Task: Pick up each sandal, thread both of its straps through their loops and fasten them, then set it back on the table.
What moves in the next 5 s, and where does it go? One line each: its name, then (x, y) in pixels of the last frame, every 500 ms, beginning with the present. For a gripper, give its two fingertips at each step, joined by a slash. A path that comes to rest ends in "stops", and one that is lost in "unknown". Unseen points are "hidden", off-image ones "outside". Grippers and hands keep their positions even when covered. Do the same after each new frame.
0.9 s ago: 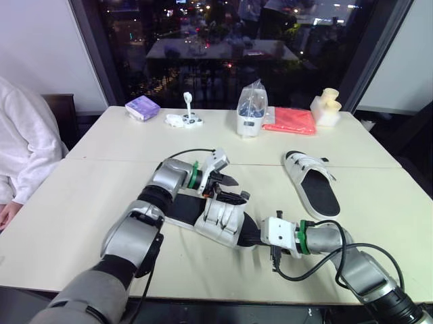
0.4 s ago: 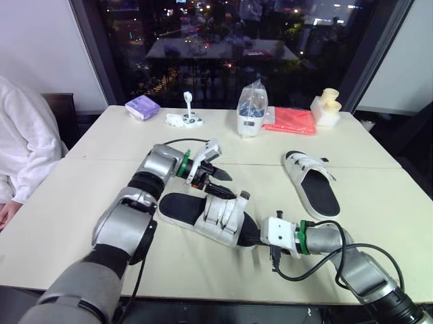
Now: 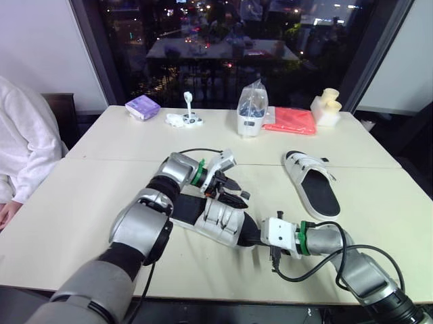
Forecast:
left gripper: (242, 190)/(248, 207) (252, 196)/(250, 198) (250, 188)/(248, 191) (244, 183)/(243, 186) (245, 187)/(244, 189) (246, 190)/(244, 193) (236, 182)/(242, 198) (230, 176)/(239, 192) (213, 170)/(218, 193) (197, 165)/(197, 194) (207, 186)/(198, 213)
right gripper: (242, 236)/(242, 240) (242, 236)/(242, 239) (242, 236)/(242, 239) (242, 236)/(242, 239) (242, 236)/(242, 239) (242, 236)/(242, 239) (242, 236)/(242, 239) (241, 236)/(241, 239) (248, 226)/(248, 230) (255, 217)/(255, 220) (258, 204)/(258, 207)

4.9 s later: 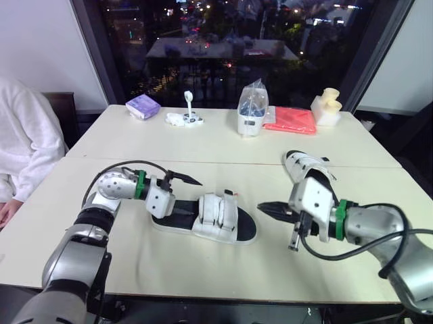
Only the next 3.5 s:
white sandal with black insole: (205, 218) (206, 218) (207, 219) (201, 184) (193, 176) (188, 175) (188, 180) (188, 186)
left gripper: (202, 185)/(194, 213) (227, 191)/(216, 214) (230, 204)/(227, 209) (212, 161)/(214, 165) (197, 151)/(199, 156) (185, 144)/(194, 154) (187, 150)/(199, 167) (187, 162)/(198, 182)

